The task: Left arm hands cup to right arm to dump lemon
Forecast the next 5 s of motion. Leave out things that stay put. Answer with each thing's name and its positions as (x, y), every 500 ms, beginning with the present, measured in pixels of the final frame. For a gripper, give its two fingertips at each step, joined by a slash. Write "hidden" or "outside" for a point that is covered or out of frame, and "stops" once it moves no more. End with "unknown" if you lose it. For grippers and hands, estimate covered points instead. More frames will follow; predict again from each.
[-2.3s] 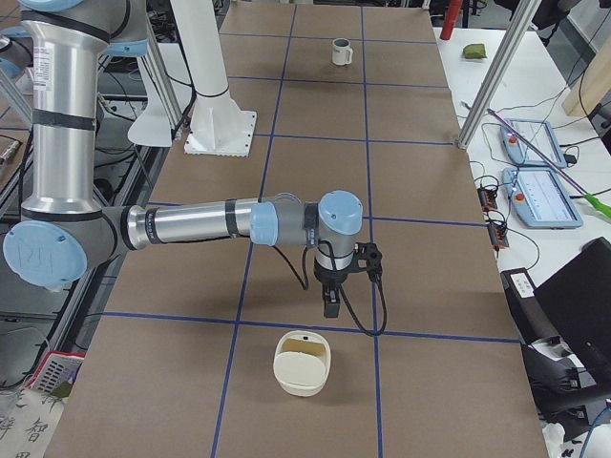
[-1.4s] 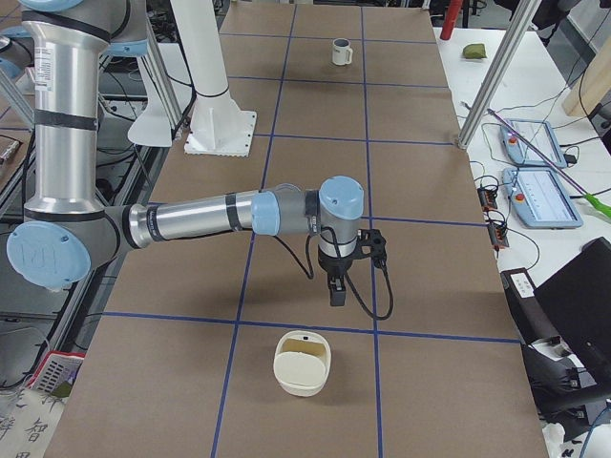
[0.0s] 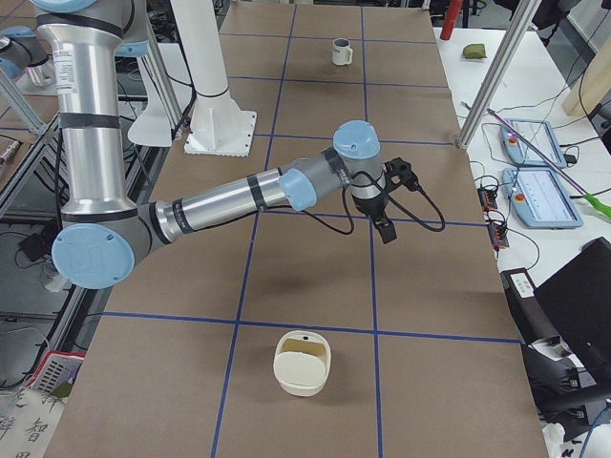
white mug: (342, 52) (342, 52) (342, 52) (342, 52) (342, 52) (342, 52) (345, 50) (349, 48) (355, 46) (371, 43) (376, 50)
robot's left gripper: outside (356, 13)/(351, 21) (348, 32)/(347, 40) (344, 33)/(343, 41) (342, 36)/(340, 45) (342, 41)/(340, 48) (342, 46)/(341, 46) (342, 44)/(342, 45) (354, 39)/(354, 39) (368, 35)/(368, 35) (379, 37)/(380, 37)
robot's right gripper: (370, 216)/(387, 240) (370, 184)/(383, 206) (370, 177)/(382, 199) (370, 177)/(382, 198) (370, 177)/(383, 198) (370, 177)/(383, 198) (370, 177)/(383, 198) (372, 171)/(386, 192) (381, 152)/(400, 170) (386, 132)/(406, 144) (382, 108)/(401, 116)

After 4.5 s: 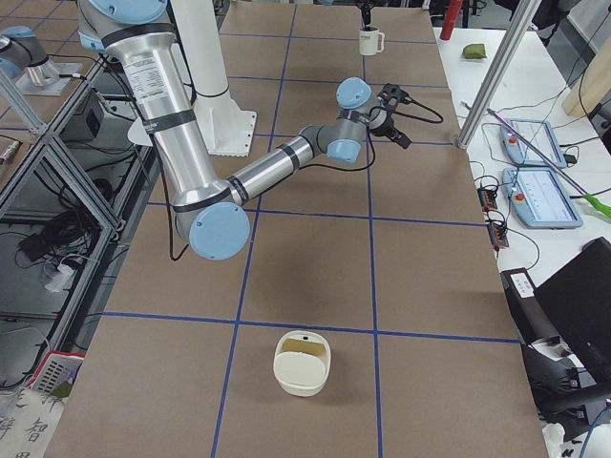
white mug: (370, 42) (376, 50) (382, 57) (386, 64) (384, 68) (381, 72) (379, 76) (377, 77) (375, 77) stops
robot's left gripper: (367, 35)/(367, 36) (379, 37)/(379, 37) (380, 47)/(381, 47) (377, 61)/(378, 61) (375, 68)/(376, 68) (372, 71)/(373, 71) (370, 72)/(370, 72) (368, 74)/(369, 74) stops
robot's right gripper: (386, 133)/(406, 146) (383, 110)/(401, 119) (376, 97)/(392, 104) (370, 89)/(387, 93) (365, 83)/(382, 85) stops

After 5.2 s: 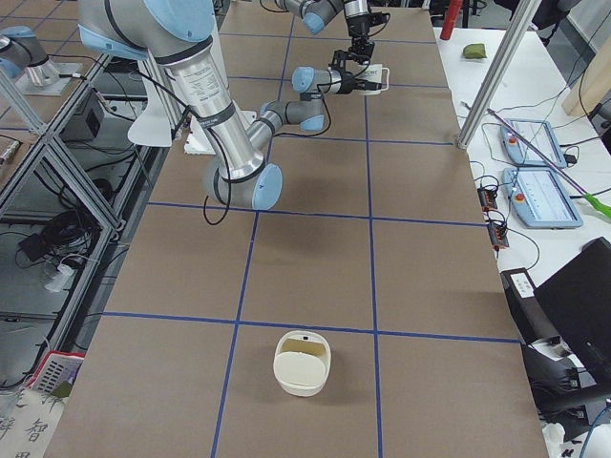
white mug: (371, 79) (374, 85) (377, 91) (380, 97) (380, 104) (371, 122) (349, 159) (331, 198) (314, 239) (302, 269) (298, 281)
robot's left gripper: (364, 75)/(364, 75) (360, 71)/(367, 70) (366, 50)/(375, 49) (369, 39)/(371, 42) (375, 16)/(371, 23) (372, 4)/(365, 13) stops
robot's right gripper: (366, 85)/(381, 87) (365, 88)/(379, 91) (365, 93)/(378, 102) (375, 97)/(385, 109) (378, 98)/(389, 111) (363, 118)/(373, 134) (341, 154)/(350, 174) (325, 200)/(333, 226) (313, 230)/(318, 260) (302, 251)/(304, 280) (300, 263)/(299, 289)

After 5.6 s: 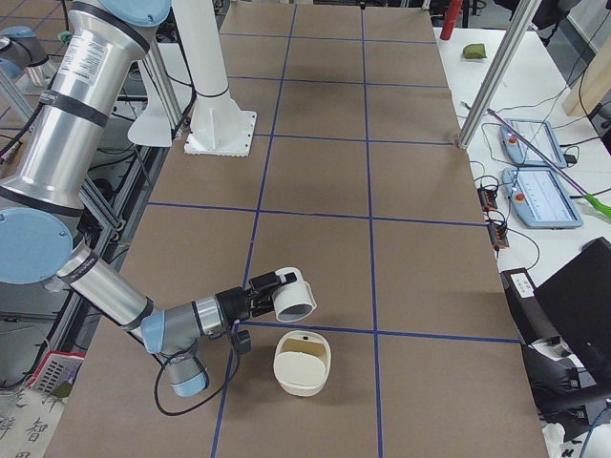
white mug: (292, 295) (297, 297) (301, 297) (301, 296) (301, 294) (299, 289) (299, 287) (300, 286) (305, 280) (322, 264) (359, 230)
robot's right gripper: (297, 276)/(294, 292) (303, 283)/(301, 289) (309, 288)/(307, 284) (308, 288)/(307, 277) (306, 287)/(306, 274) (303, 280)/(303, 279) (301, 266)/(302, 281) (301, 262)/(306, 289) (297, 268)/(304, 299) (316, 256)/(327, 285) (367, 222)/(383, 248)

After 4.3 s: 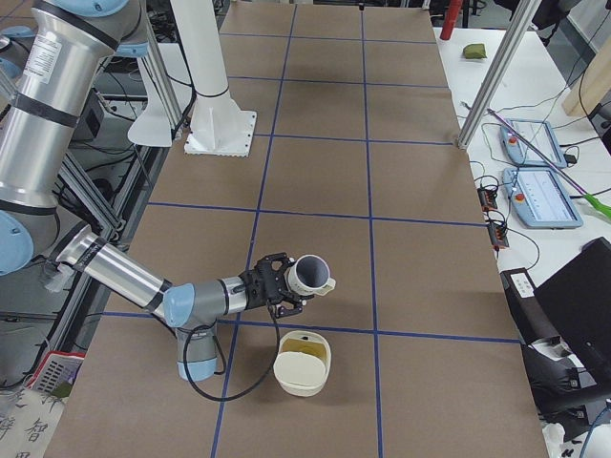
white mug: (308, 276) (346, 243) (383, 209) (414, 177) (407, 149) (401, 121) (394, 100) (391, 98) (387, 96) stops
robot's left gripper: (367, 4)/(360, 12) (367, 4)/(361, 12) (368, 4)/(363, 12) (370, 6)/(369, 11) (371, 20)/(373, 23) (374, 32)/(377, 33) (374, 50)/(380, 52) (373, 75)/(382, 76) (375, 80)/(383, 81) stops
robot's right gripper: (305, 264)/(314, 294) (346, 236)/(360, 263) (391, 201)/(408, 225) (403, 173)/(417, 193) (396, 139)/(409, 151) (393, 113)/(406, 119) (389, 102)/(400, 107) (384, 99)/(395, 105) stops

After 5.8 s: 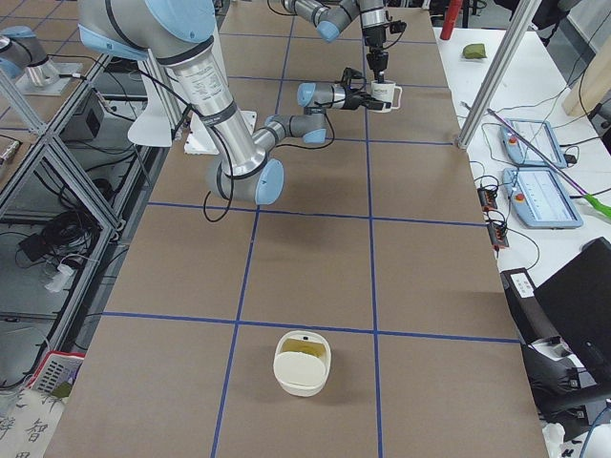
robot's right gripper: (380, 100)/(390, 105) (380, 100)/(390, 106) (380, 100)/(390, 105) (380, 101)/(390, 105) (379, 101)/(390, 105) (372, 106)/(382, 110) (356, 101)/(365, 105) (360, 94)/(370, 97) (382, 98)/(393, 105) (391, 102)/(403, 111) (398, 111)/(409, 123)

